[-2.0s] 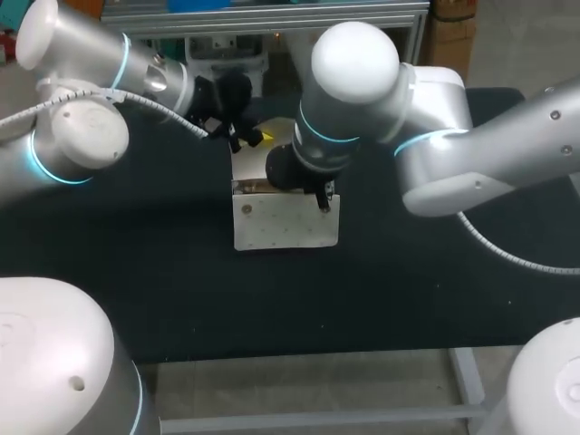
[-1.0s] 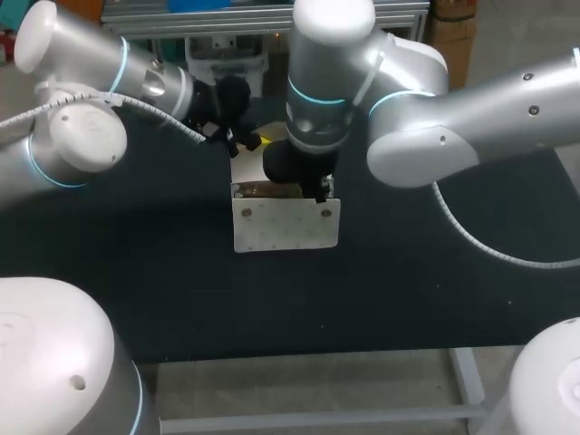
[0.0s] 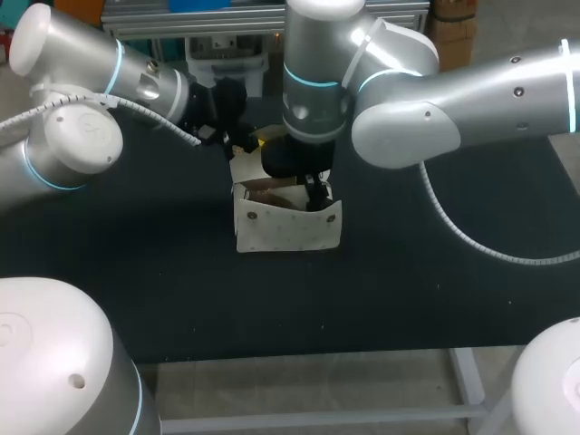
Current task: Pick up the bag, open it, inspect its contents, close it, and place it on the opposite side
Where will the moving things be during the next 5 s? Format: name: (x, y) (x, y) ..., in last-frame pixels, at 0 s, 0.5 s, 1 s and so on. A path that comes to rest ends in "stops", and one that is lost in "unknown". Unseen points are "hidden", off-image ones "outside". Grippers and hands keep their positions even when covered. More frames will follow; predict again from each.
white handbag: (285, 197) (285, 197) (285, 197) (285, 195) (285, 193) (289, 188) (287, 177) (285, 179) (288, 183) (290, 197) (292, 208)
robot's left gripper: (261, 141) (261, 142) (261, 142) (261, 142) (261, 143) (264, 138) (266, 123) (264, 127) (271, 135) (273, 152) (275, 163)
robot's right gripper: (306, 195) (306, 195) (306, 194) (305, 191) (309, 172) (320, 150) (334, 153) (336, 163) (334, 168) (328, 183) (330, 211)

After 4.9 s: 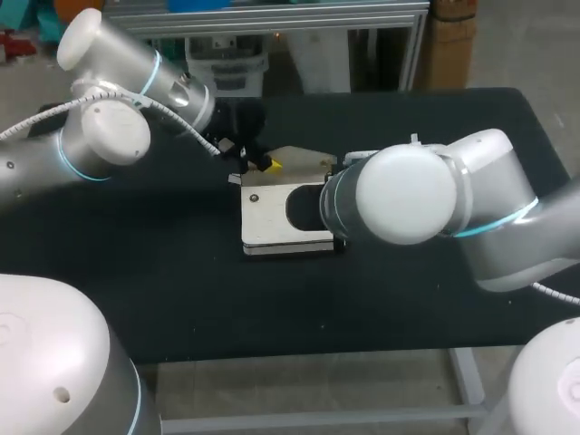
white handbag: (292, 208) (293, 208) (295, 211) (295, 212) (295, 212) (295, 213) (295, 214) (296, 216) (296, 219) stops
robot's left gripper: (274, 162) (275, 163) (277, 168) (279, 167) (282, 170) (283, 171) (284, 173) (285, 173) (287, 190) (284, 203) (281, 196)
robot's right gripper: (326, 207) (327, 205) (326, 224) (333, 244) (331, 239) (328, 235) (326, 232) stops

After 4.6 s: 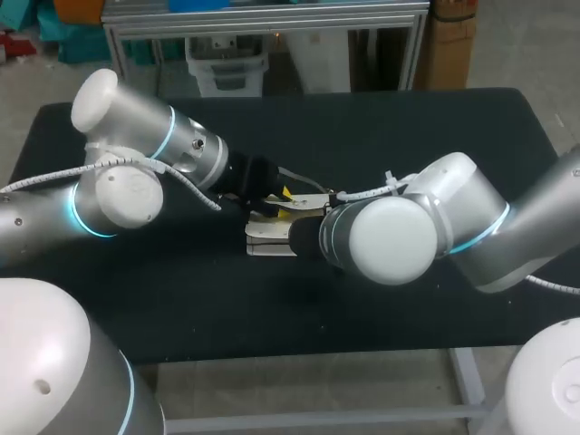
robot's left gripper: (284, 204) (280, 193) (278, 183) (273, 181) (269, 187) (272, 205) (276, 214) (270, 216) (273, 209) (272, 205) (264, 198)

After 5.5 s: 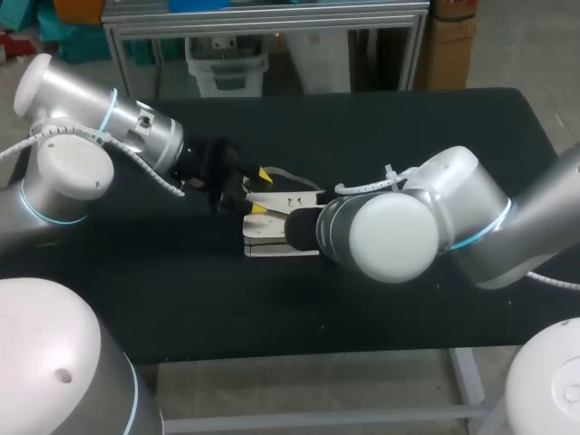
robot's left gripper: (262, 194) (256, 181) (251, 172) (249, 171) (251, 164) (243, 168) (237, 172) (239, 175) (247, 187) (243, 197) (246, 199)
robot's right gripper: (322, 222) (333, 213) (358, 201) (367, 196) (372, 201) (386, 194) (401, 188) (400, 187) (399, 195) (393, 204) (383, 201)

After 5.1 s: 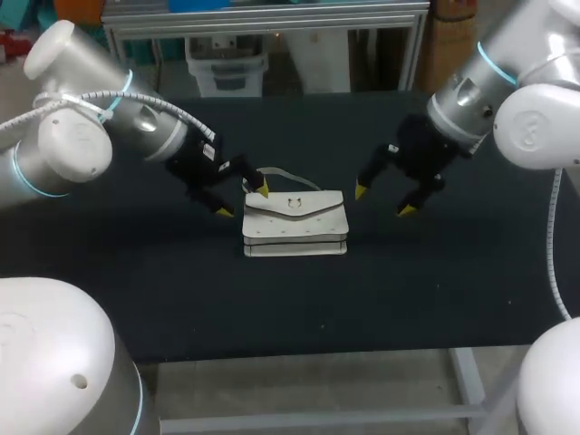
robot's left gripper: (246, 199) (245, 202) (253, 202) (254, 205) (254, 206) (255, 206) (254, 205) (254, 206) (254, 205) (249, 204) (239, 203)
robot's right gripper: (383, 201) (367, 206) (354, 202) (345, 203) (338, 205) (339, 204) (341, 201) (341, 204) (342, 204) (350, 197) (351, 197)

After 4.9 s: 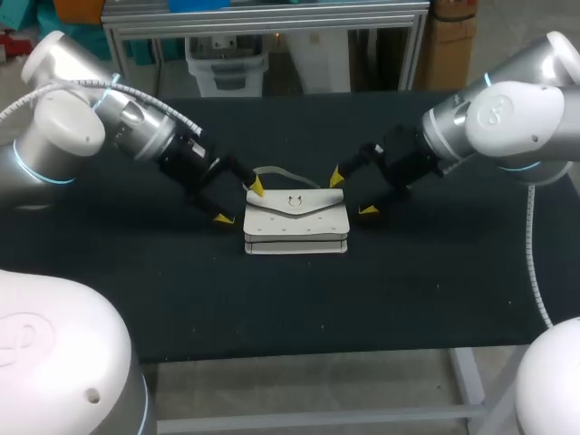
white handbag: (295, 221) (295, 221) (293, 220) (298, 217) (303, 213) (318, 205) (340, 193) (362, 182) (393, 167) (427, 151) (449, 146)
robot's left gripper: (242, 203) (224, 197) (219, 196) (219, 196) (210, 193) (193, 182) (194, 181) (180, 175) (176, 169) (185, 167) (188, 165)
robot's right gripper: (352, 196) (349, 207) (345, 213) (341, 213) (343, 208) (364, 199) (365, 199) (403, 169) (443, 152) (474, 142) (496, 137)

